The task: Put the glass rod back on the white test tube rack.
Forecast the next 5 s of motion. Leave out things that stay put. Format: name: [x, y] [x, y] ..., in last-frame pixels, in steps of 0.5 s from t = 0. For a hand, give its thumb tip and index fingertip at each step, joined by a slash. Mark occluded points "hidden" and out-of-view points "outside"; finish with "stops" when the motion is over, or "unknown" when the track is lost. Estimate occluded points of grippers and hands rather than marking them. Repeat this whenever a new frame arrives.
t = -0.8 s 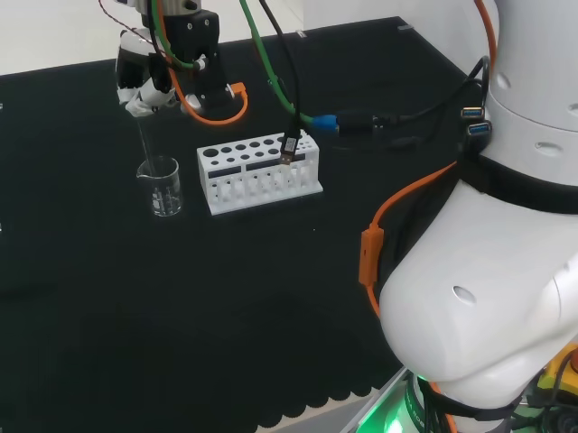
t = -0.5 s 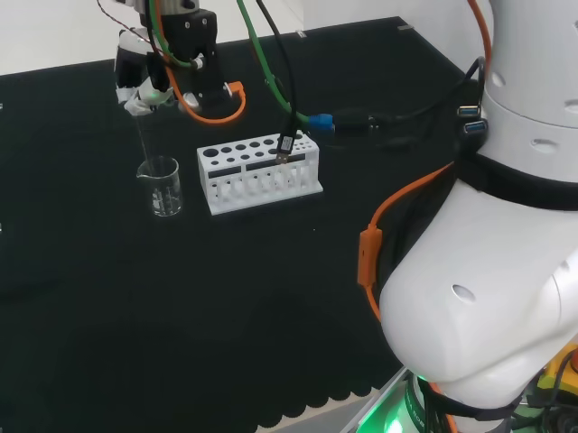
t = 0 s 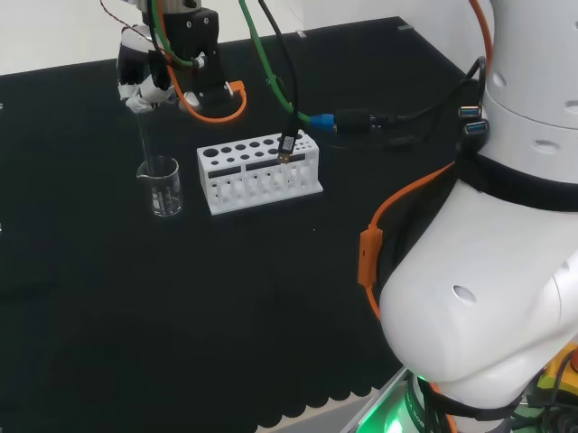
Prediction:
clear glass rod: [143, 131] [153, 114] [162, 96] [175, 69] [196, 51] [231, 44] [268, 41] [281, 43] [282, 48] [278, 59] [271, 70]
five-fingered robot hand: [135, 106]/[126, 94] [144, 88]/[137, 75] [154, 70]/[148, 56] [170, 39]/[164, 25] [193, 20]/[186, 5] [228, 12]/[223, 1] [267, 12]/[263, 0] [281, 13]/[276, 0] [282, 17]/[276, 3] [277, 30]/[273, 16] [270, 41]/[266, 27]

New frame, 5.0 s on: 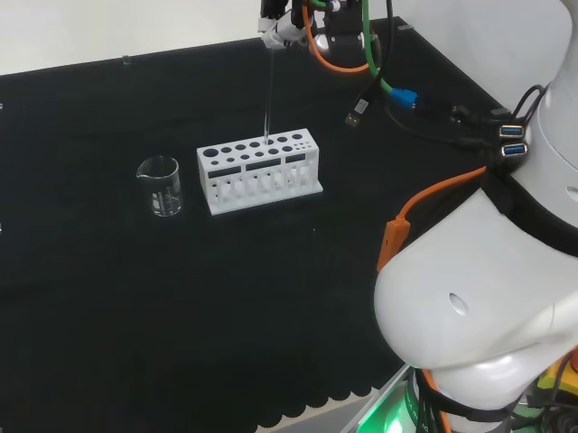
clear glass rod: [271, 70] [266, 75] [267, 76] [278, 72] [286, 69] [281, 70] [277, 77] [276, 93] [271, 106] stops
five-fingered robot hand: [270, 41]/[266, 27] [266, 48]/[261, 33] [266, 48]/[262, 33] [277, 43]/[273, 29] [285, 40]/[282, 25] [281, 41]/[276, 26] [276, 49]/[271, 35] [274, 66]/[269, 52] [269, 80]/[264, 67] [262, 84]/[256, 72] [266, 84]/[261, 72]

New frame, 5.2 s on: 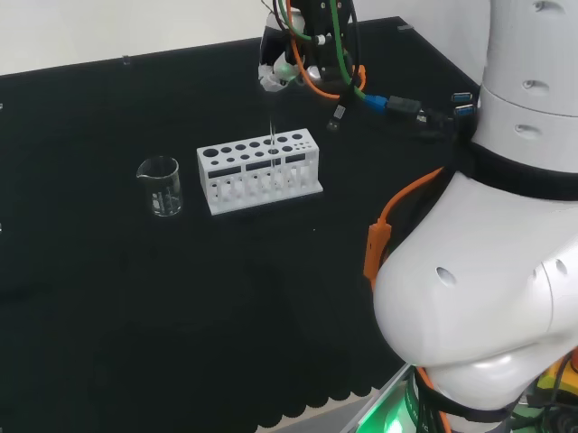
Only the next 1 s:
five-fingered robot hand: [268, 85]/[265, 72] [269, 83]/[262, 58] [272, 74]/[266, 49]

